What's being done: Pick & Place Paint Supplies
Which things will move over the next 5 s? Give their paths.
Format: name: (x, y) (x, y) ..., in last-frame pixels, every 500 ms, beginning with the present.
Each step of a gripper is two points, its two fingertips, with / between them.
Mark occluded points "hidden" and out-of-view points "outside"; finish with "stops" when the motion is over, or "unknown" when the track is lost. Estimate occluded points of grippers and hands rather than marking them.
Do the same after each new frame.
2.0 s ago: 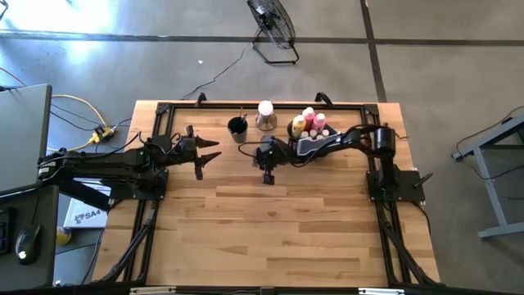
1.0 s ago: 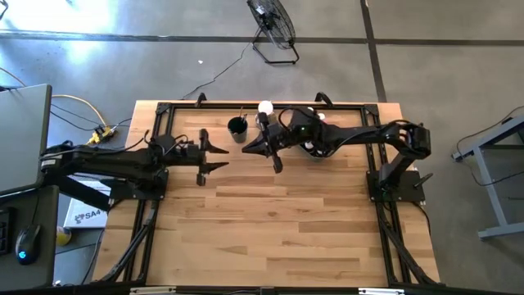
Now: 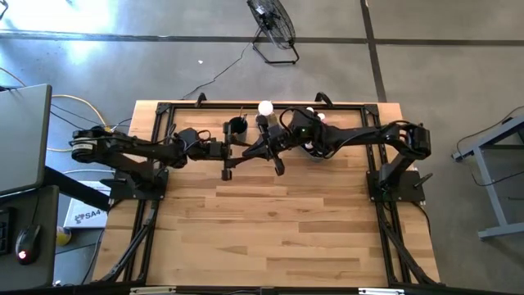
thin paintbrush: (243, 140) (243, 140) (243, 140) (243, 139) (243, 130) (243, 121) (238, 117) (232, 115) (236, 118) (240, 122) (242, 124)
robot's left gripper: (255, 147)/(255, 157) (256, 149)/(255, 160) (256, 154)/(255, 158) (256, 156)/(256, 157) (255, 149)/(255, 150) (245, 121)/(245, 122) (232, 107)/(232, 108) (232, 112)/(232, 113) (235, 116)/(235, 116) (233, 113)/(236, 117) (225, 103)/(228, 107)
robot's right gripper: (245, 153)/(245, 153) (245, 153)/(245, 153) (245, 153)/(244, 153) (244, 153)/(244, 152) (259, 148)/(257, 140) (277, 155)/(276, 154) (277, 166)/(277, 166) stops

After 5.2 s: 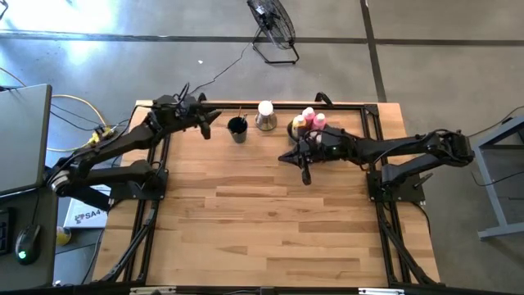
robot's left gripper: (219, 106)/(222, 111) (222, 127)/(224, 131) (223, 140)/(223, 141) (213, 141)/(213, 141) (206, 145)/(206, 145) (204, 146)/(204, 146) (204, 146)/(204, 146) (202, 147)/(202, 147) (199, 150)/(199, 150) stops
robot's right gripper: (279, 159)/(279, 159) (287, 155)/(287, 155) (295, 152)/(295, 152) (308, 150)/(308, 150) (324, 147)/(324, 147) (333, 144)/(334, 144) (341, 142)/(341, 142) (345, 138)/(345, 138) (343, 140)/(343, 140) (343, 140)/(343, 140) (338, 145)/(338, 145)

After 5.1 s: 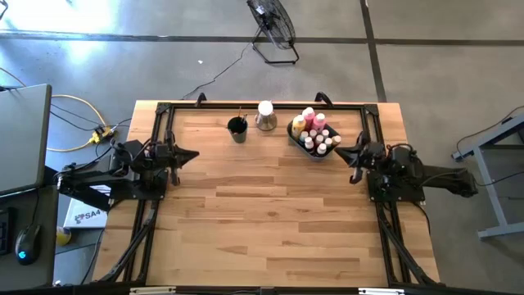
robot's left gripper: (200, 153)/(200, 153) (200, 154)/(200, 154) (201, 155)/(201, 155) (207, 162)/(207, 162) stops
robot's right gripper: (336, 148)/(336, 147) (330, 160)/(330, 160) stops

